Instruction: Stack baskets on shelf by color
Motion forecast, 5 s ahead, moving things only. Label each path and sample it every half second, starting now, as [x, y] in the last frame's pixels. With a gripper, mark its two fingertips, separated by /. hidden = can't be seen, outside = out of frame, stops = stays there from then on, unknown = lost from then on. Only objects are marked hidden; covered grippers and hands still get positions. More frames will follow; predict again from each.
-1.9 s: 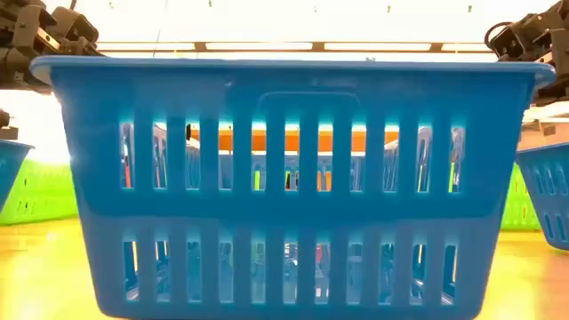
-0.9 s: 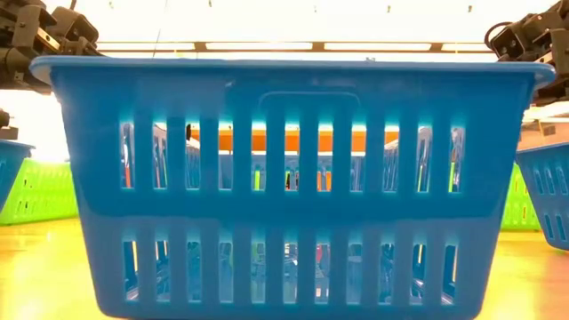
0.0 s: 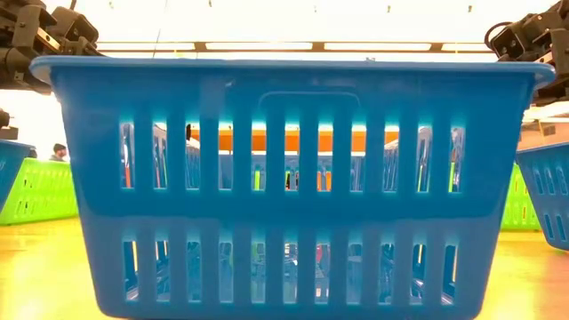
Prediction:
robot's left gripper: [146, 76]/[145, 74] [146, 76]/[145, 74] [146, 76]/[145, 74] [146, 76]/[145, 74] [147, 66]/[145, 64] [146, 50]/[145, 47] outside [169, 15]/[164, 1] [214, 48]/[211, 38] [215, 51]/[213, 41] [214, 52]/[212, 42]
robot's right gripper: [439, 92]/[439, 93] [439, 92]/[439, 93] [439, 92]/[439, 92] [439, 92]/[439, 93] [439, 92]/[439, 92] [438, 83]/[438, 83] [438, 57]/[438, 57] [433, 7]/[425, 21] [411, 94]/[406, 102] [401, 135]/[393, 137] [352, 165]/[347, 162]

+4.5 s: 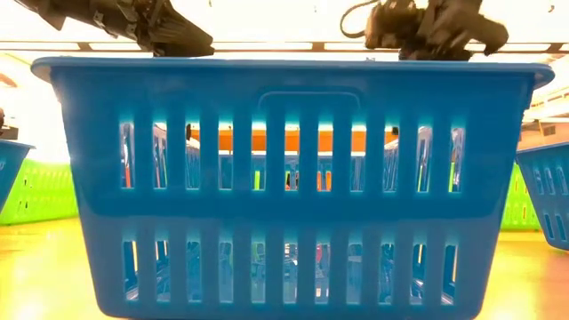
orange-yellow slotted plastic basket: [342, 187] [342, 187] [342, 187] [341, 167] [337, 117] [334, 68] [339, 62] [349, 85] [359, 108] [363, 117] [363, 117]
robot's left gripper: [215, 51]/[213, 41] [214, 52]/[212, 42] [214, 54]/[211, 44] [213, 54]/[211, 44] [213, 54]/[211, 44] [213, 54]/[211, 44] [213, 54]/[211, 44] [211, 58]/[209, 48] stops
robot's right gripper: [401, 135]/[393, 137] [352, 165]/[347, 162] [349, 183]/[344, 180] [348, 183]/[348, 183] [340, 130]/[340, 130] [329, 27]/[329, 27] [349, 64]/[349, 64] [352, 89]/[351, 89] [365, 106]/[364, 106] [366, 110]/[365, 110] [368, 99]/[367, 99]

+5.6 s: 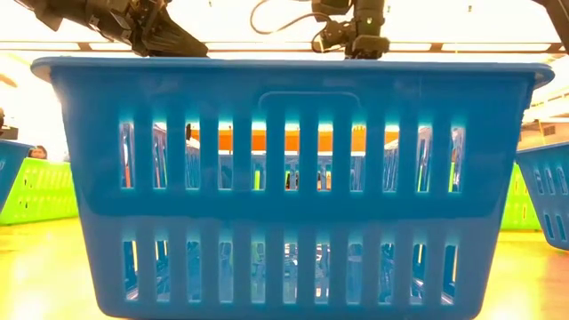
blue slotted plastic basket: [558, 197] [558, 197] [558, 197] [558, 197] [558, 197] [558, 197] [558, 197] [562, 196] [566, 194] [551, 135] [378, 27]
robot's left gripper: [210, 61]/[208, 51] [211, 62]/[209, 54] [211, 63]/[209, 54] [210, 63]/[209, 54] [210, 63]/[209, 54] [210, 62]/[209, 52] [214, 54]/[212, 46] [216, 50]/[217, 43] [217, 49]/[218, 43] [217, 50]/[217, 43] [215, 54]/[216, 47]
robot's right gripper: [358, 98]/[357, 99] [346, 72]/[344, 74] [389, 28]/[383, 36] [540, 82]/[506, 94] outside outside outside outside outside outside outside

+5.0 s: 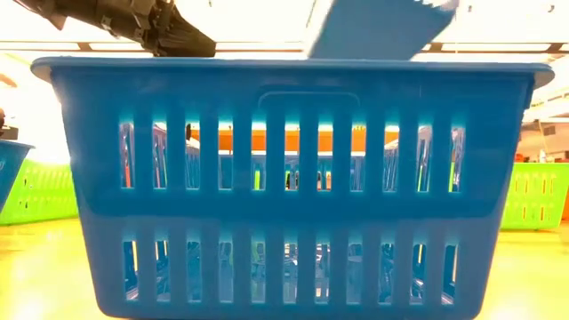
blue slotted plastic basket: [378, 27] [317, 68] [308, 96] [306, 111] stops
robot's right gripper: outside [335, 72]/[335, 72] [304, 92]/[304, 92] [307, 103]/[307, 103] [307, 104]/[307, 104] [306, 105]/[307, 105] [306, 105]/[307, 105] [309, 106]/[309, 106] [312, 107]/[312, 107] [314, 107]/[314, 106] [299, 62]/[300, 65]

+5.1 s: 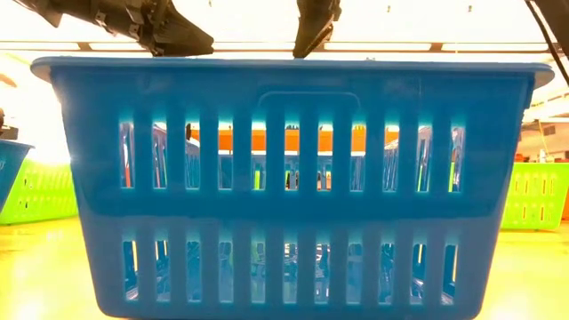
green slotted plastic basket: [242, 187] [242, 187] [242, 187] [242, 187] [242, 187] [242, 187] [240, 156] [236, 105] [232, 54] [234, 76] [236, 98]
robot's left gripper: [214, 49]/[214, 40] [202, 38]/[201, 29] [202, 39]/[200, 29] [203, 26]/[193, 13] [215, 78]/[201, 67] [201, 162]/[185, 156] [196, 196]/[190, 198] [224, 82]/[224, 82] [207, 53]/[207, 53] [212, 78]/[212, 78] [218, 105]/[218, 105]
robot's right gripper: [297, 56]/[298, 61] [266, 57]/[266, 65] [277, 106]/[275, 112] [339, 119]/[334, 118] [400, 48]/[398, 51] [464, 58]/[460, 63] [470, 55]/[466, 62] [475, 50]/[471, 59] [473, 50]/[469, 58] [464, 45]/[460, 54] [464, 45]/[460, 54]

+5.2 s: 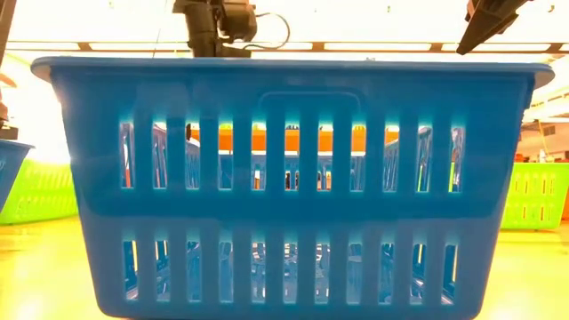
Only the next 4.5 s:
robot's left gripper: [219, 121]/[219, 121] [215, 121]/[214, 121] [209, 119]/[207, 120] [207, 120]/[207, 120] [212, 118]/[212, 118] [214, 118]/[213, 118] [219, 117]/[218, 117] stops

